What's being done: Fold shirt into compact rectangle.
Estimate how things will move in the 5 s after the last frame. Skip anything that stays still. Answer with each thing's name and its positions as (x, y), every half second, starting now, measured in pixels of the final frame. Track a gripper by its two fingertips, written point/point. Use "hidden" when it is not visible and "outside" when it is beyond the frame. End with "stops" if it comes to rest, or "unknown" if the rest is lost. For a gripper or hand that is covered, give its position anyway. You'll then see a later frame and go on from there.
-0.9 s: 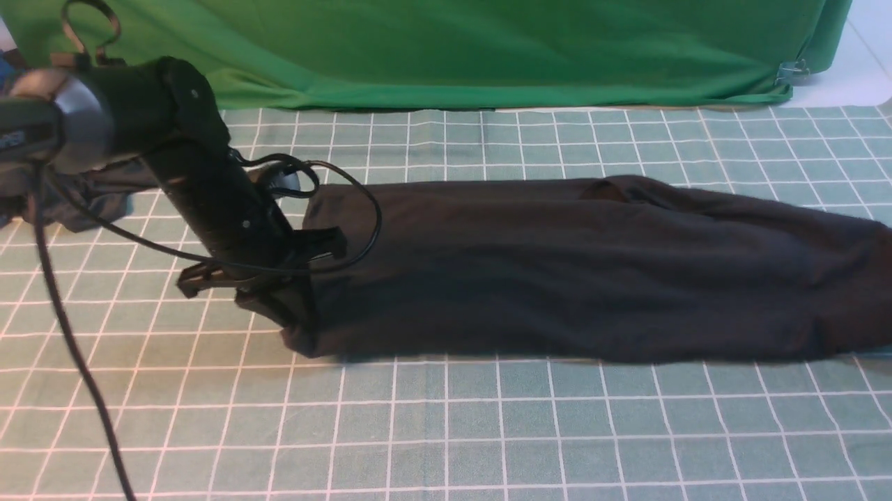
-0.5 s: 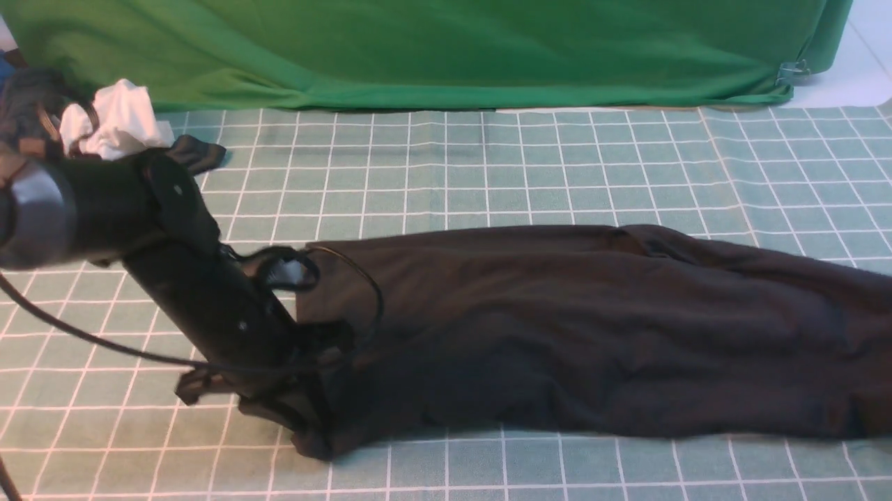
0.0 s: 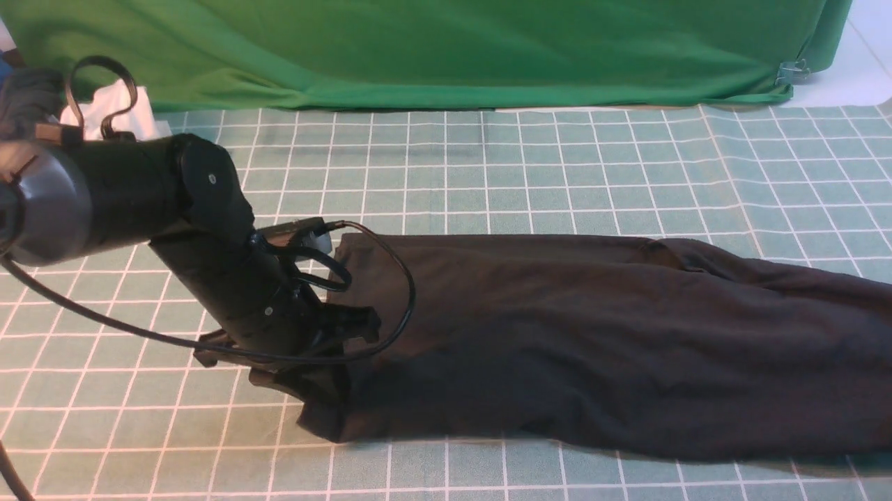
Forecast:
black shirt: (606, 348) (652, 345) (652, 327) (626, 334) (594, 348) stops
robot's left gripper: (325, 397)/(341, 395) (315, 275)/(364, 273) (307, 156)/(316, 156) (269, 135)/(271, 134) (268, 137)/(269, 136) (269, 148)/(271, 147) (270, 148)/(272, 147) (270, 148)/(272, 148) (247, 167)/(249, 166) (241, 159)/(243, 158) (233, 164)/(234, 163)
robot's right gripper: outside outside (842, 120)/(848, 120) (484, 249)/(490, 248) (415, 326)/(472, 309) (703, 49)/(706, 48) outside outside outside outside outside

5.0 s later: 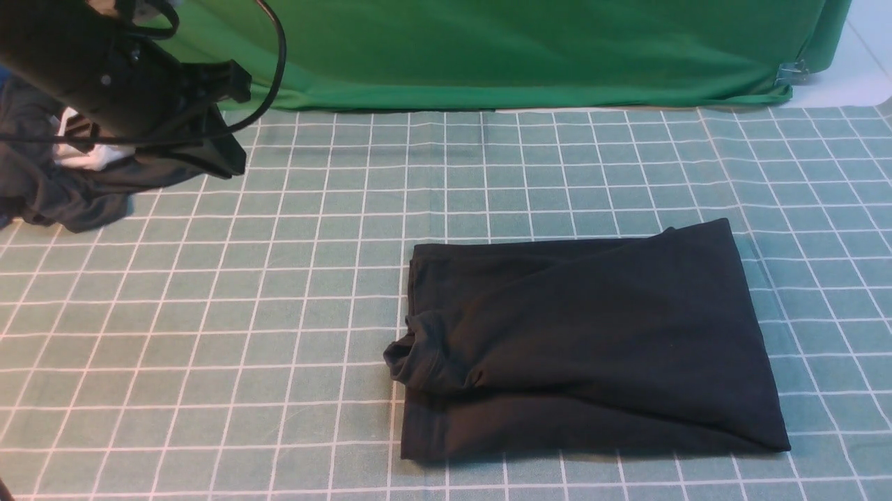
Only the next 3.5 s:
robot's left gripper: (233, 164)/(234, 163) (118, 105)/(121, 105) (25, 225)/(27, 224) outside (25, 391)/(27, 391) (61, 425)/(63, 425) stops

